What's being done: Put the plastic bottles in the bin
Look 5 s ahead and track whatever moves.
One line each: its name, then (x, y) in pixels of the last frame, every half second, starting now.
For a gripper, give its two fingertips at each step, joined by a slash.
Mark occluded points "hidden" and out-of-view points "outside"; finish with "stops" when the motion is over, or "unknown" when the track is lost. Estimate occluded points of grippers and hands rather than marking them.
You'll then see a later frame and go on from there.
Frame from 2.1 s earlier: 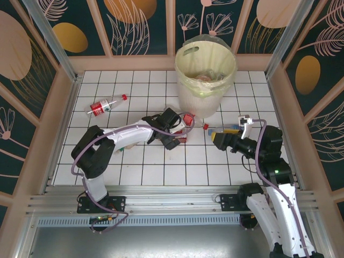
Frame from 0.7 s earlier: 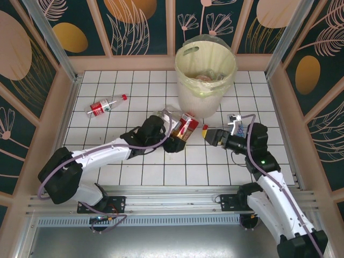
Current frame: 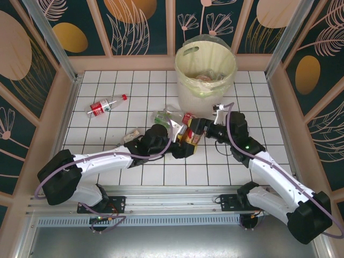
bottle with red and gold label: (192, 136) (194, 128) (208, 99) (218, 67) (215, 56) (209, 54) (207, 54) (207, 55) (207, 55) (206, 55) (203, 55)
robot's left gripper: (188, 141)/(196, 147) (186, 135)/(196, 143) (176, 124)/(190, 135) (164, 117)/(179, 130) (161, 119)/(177, 131) (162, 120)/(179, 132) (165, 122)/(181, 134) stops
robot's right gripper: (189, 121)/(198, 123) (191, 117)/(200, 118) (206, 86)/(219, 85) (219, 48)/(235, 49) (212, 38)/(227, 39) (203, 41)/(216, 42) (202, 42)/(218, 43) (203, 42)/(220, 43) (204, 40)/(221, 42) (201, 49)/(216, 52) (199, 46)/(210, 51)

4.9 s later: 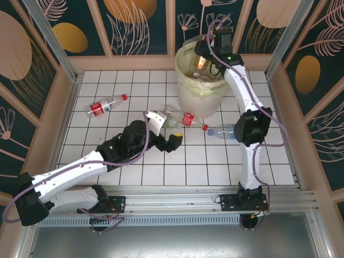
bottle with red and gold label: (204, 55) (199, 58) (194, 63) (195, 64) (196, 66) stops
water bottle with blue label: (230, 132) (230, 132) (230, 132) (230, 132) (230, 132) (230, 132) (230, 132) (230, 133) (234, 127) (238, 120) (245, 96)
robot's left gripper: (165, 122)/(182, 134) (165, 122)/(181, 134) (164, 122)/(181, 134) (164, 121)/(180, 133) (172, 122)/(186, 138) (184, 127)/(193, 147) (185, 130)/(193, 149) (184, 130)/(193, 148) (184, 129)/(193, 148) (183, 130)/(192, 147) (181, 123)/(191, 139)
robot's right gripper: (199, 47)/(211, 51) (194, 46)/(204, 52) (192, 48)/(205, 56) (205, 43)/(221, 48) (218, 81)/(236, 85) (230, 115)/(246, 126) (231, 121)/(245, 134) (232, 121)/(244, 135) (231, 121)/(240, 132) (234, 116)/(243, 125) (253, 85)/(264, 93)

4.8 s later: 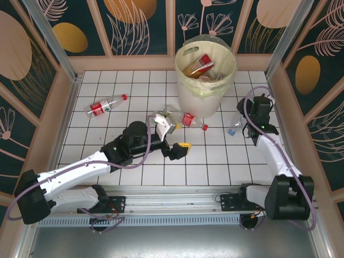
water bottle with blue label: (240, 117) (252, 64) (231, 47) (220, 56) (216, 68) stops
robot's left gripper: (181, 127)/(191, 144) (181, 119)/(192, 135) (180, 121)/(191, 137) (179, 123)/(190, 138) (179, 124)/(190, 139) (172, 123)/(186, 140) (164, 119)/(176, 135) (163, 115)/(172, 131) (161, 111)/(169, 127) (162, 112)/(170, 127) (162, 121)/(171, 134)
robot's right gripper: (244, 103)/(254, 111) (255, 53)/(268, 60) (230, 28)/(245, 32) (214, 44)/(228, 44) (211, 49)/(230, 48) (215, 51)/(237, 50) (211, 96)/(229, 93) (212, 112)/(229, 108) (212, 114)/(229, 111) stops

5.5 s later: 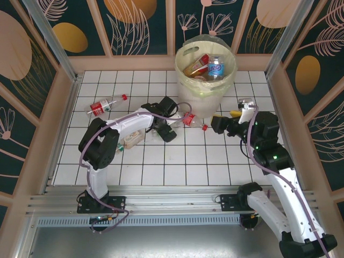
clear bottle with green label: (166, 125) (166, 129) (171, 129) (179, 127) (187, 125) (191, 129) (193, 127) (202, 102) (205, 77) (204, 55) (198, 60)
robot's left gripper: (159, 122)/(170, 136) (160, 127)/(169, 138) (163, 133)/(170, 138) (178, 130)/(185, 135) (185, 130)/(192, 135) (190, 133)/(196, 139) (189, 128)/(199, 137) (180, 121)/(192, 133) (165, 117)/(180, 129) (151, 120)/(168, 133) (141, 124)/(159, 136)
robot's right gripper: (213, 116)/(230, 113) (212, 118)/(229, 115) (210, 121)/(225, 119) (202, 124)/(213, 123) (190, 126)/(199, 124) (186, 124)/(194, 123) (188, 122)/(194, 121) (198, 99)/(208, 98) (208, 57)/(220, 58) (199, 40)/(211, 42) (191, 49)/(204, 51)

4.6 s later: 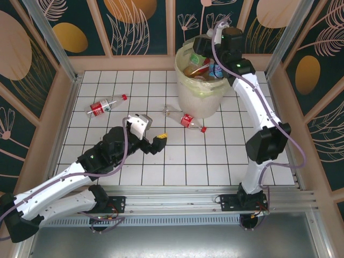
clear bottle with green label: (203, 51) (197, 63) (200, 75) stops
square clear bottle with green neck band: hidden hidden hidden hidden (130, 141) (130, 142) (135, 144) (147, 136) (164, 129) (181, 127) (190, 122)
robot's left gripper: (149, 121)/(166, 134) (140, 124)/(159, 136) (135, 125)/(154, 135) (124, 126)/(144, 133) (118, 131)/(136, 136) (124, 138)/(140, 141) (130, 142)/(144, 144) (138, 143)/(147, 144) (161, 125)/(169, 128) (180, 125)/(187, 130) (186, 122)/(194, 127)
robot's right gripper: (197, 41)/(209, 43) (190, 50)/(205, 51) (193, 51)/(211, 52) (197, 72)/(215, 69) (195, 104)/(208, 96) (195, 107)/(208, 100) (195, 110)/(207, 103) (196, 113)/(208, 108) (195, 115)/(205, 115) (184, 117)/(194, 118) (185, 113)/(193, 114)

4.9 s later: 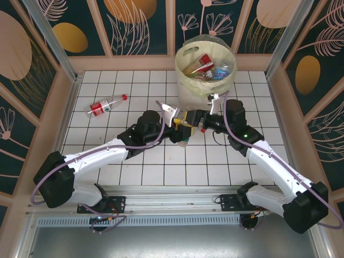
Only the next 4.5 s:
square clear bottle with green neck band: (188, 126) (198, 108) (208, 90) (215, 65) (209, 54) (202, 56) (194, 60) (190, 62) stops
robot's left gripper: (186, 123)/(193, 128) (185, 119)/(198, 128) (170, 112)/(183, 125) (164, 115)/(177, 128) (163, 119)/(176, 132) (165, 121)/(178, 133) (165, 121)/(178, 133) (164, 123)/(178, 135) (165, 124)/(178, 139) (166, 125)/(179, 138)
robot's right gripper: (184, 114)/(193, 114) (186, 111)/(194, 111) (201, 88)/(212, 87) (211, 54)/(225, 53) (206, 41)/(219, 40) (192, 45)/(204, 46) (196, 46)/(212, 50) (203, 56)/(221, 57) (202, 102)/(218, 98) (199, 131)/(212, 129)

